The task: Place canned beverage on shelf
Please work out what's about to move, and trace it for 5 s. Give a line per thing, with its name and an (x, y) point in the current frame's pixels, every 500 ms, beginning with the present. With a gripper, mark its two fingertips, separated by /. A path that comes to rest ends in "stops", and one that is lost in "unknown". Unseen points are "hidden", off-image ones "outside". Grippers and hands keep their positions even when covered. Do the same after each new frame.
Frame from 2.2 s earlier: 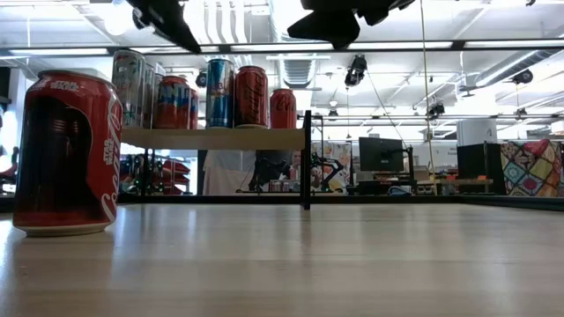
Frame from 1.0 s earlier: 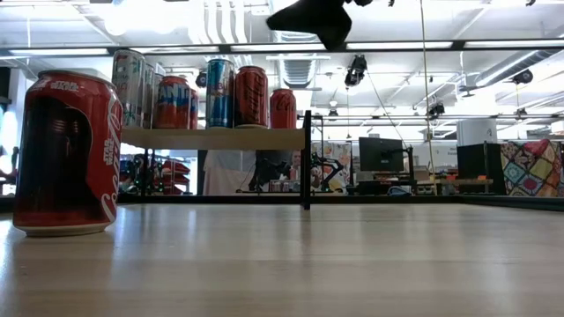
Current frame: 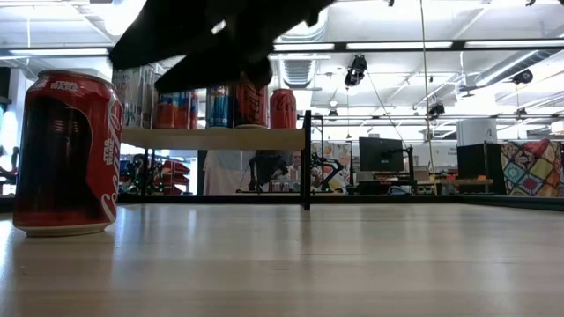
red Star Wars Coca-Cola can: (68, 153) (68, 153) (67, 154) (68, 154) (71, 155) (75, 156) (73, 156) (86, 55) (177, 2) (239, 3) (268, 11)
robot's left gripper: outside outside outside outside (22, 54)/(22, 54) (32, 53)/(32, 53) (38, 41)/(38, 41) outside outside outside outside
robot's right gripper: (134, 60)/(166, 83) (105, 93)/(154, 118) (80, 97)/(136, 124) (74, 125)/(130, 145) (64, 119)/(120, 137) (66, 110)/(113, 126) (68, 106)/(110, 123) outside/(122, 29) outside outside outside

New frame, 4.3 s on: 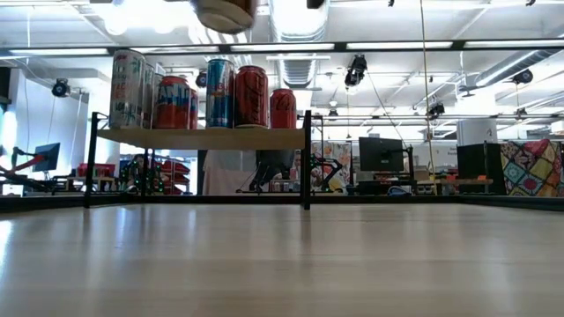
red Star Wars Coca-Cola can: (227, 0) (256, 8) (286, 15) (315, 23) (299, 14) (283, 5) (263, 33) (250, 69) (246, 83) (244, 80) (244, 74)
robot's left gripper: outside outside outside outside outside outside (213, 3)/outside (218, 48)/(228, 40) (215, 76)/(230, 73) (214, 89)/(232, 86) (219, 89)/(239, 85)
robot's right gripper: outside outside outside outside/(317, 16) (314, 21)/(330, 32) outside outside/(274, 3) (243, 46)/(264, 63) (239, 52)/(261, 70) (237, 48)/(260, 67) (236, 37)/(258, 60)

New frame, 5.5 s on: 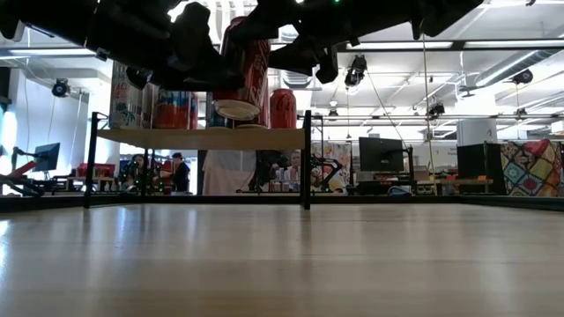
red Star Wars Coca-Cola can: (243, 69) (235, 59) (236, 57) (241, 41) hidden hidden hidden (244, 0) (251, 0) (257, 0) (263, 0)
robot's left gripper: (223, 83)/(240, 79) (225, 79)/(251, 67) (236, 73)/(255, 63) (248, 53)/(257, 34) outside outside outside outside outside outside outside
robot's right gripper: (235, 36)/(257, 58) (231, 24)/(252, 48) (232, 24)/(253, 48) outside/(256, 24) outside outside outside outside outside outside outside

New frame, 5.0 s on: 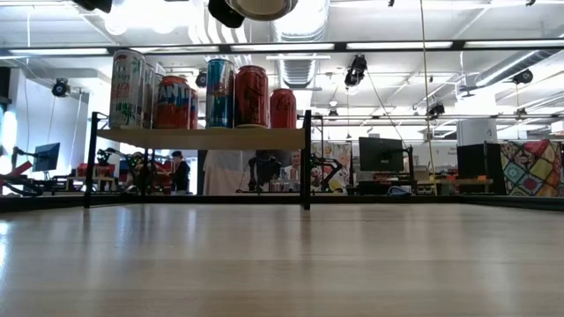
red Star Wars Coca-Cola can: (263, 0) (285, 0) (300, 5) (292, 32) (288, 46) (291, 50) (296, 61) (294, 72) (289, 82) (286, 89) (285, 95)
robot's right gripper: outside outside outside (280, 11)/(291, 24) (274, 20)/(282, 32) (280, 19)/(287, 31) (286, 35)/(295, 47) (286, 46)/(296, 57) (280, 55)/(290, 66) (277, 64)/(288, 75) (274, 71)/(286, 82)

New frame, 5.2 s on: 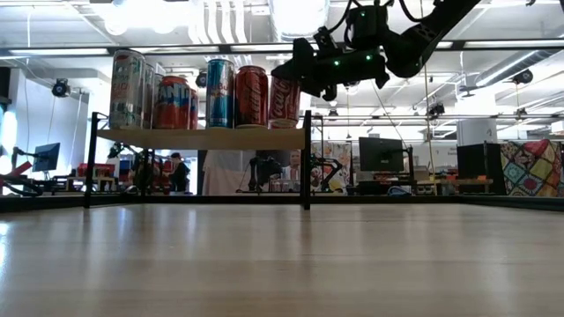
robot's right gripper: (274, 73)/(286, 83) (273, 79)/(286, 89) (273, 81)/(287, 91) (273, 86)/(287, 95) (274, 87)/(287, 96) (274, 87)/(287, 97) (274, 88)/(288, 98) (275, 78)/(290, 91) (285, 43)/(298, 58) (282, 31)/(292, 48) (271, 33)/(278, 47)

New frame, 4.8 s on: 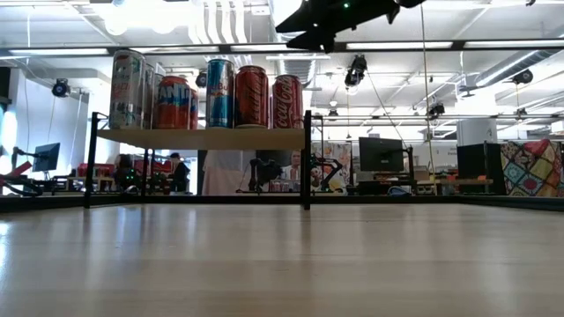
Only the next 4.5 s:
robot's right gripper: (277, 31)/(286, 45) (259, 39)/(266, 53) (246, 47)/(254, 60) (246, 54)/(254, 66) (243, 68)/(252, 77) (244, 71)/(252, 78) (245, 68)/(252, 75) (246, 68)/(253, 75) (244, 74)/(251, 81) (244, 74)/(251, 82)

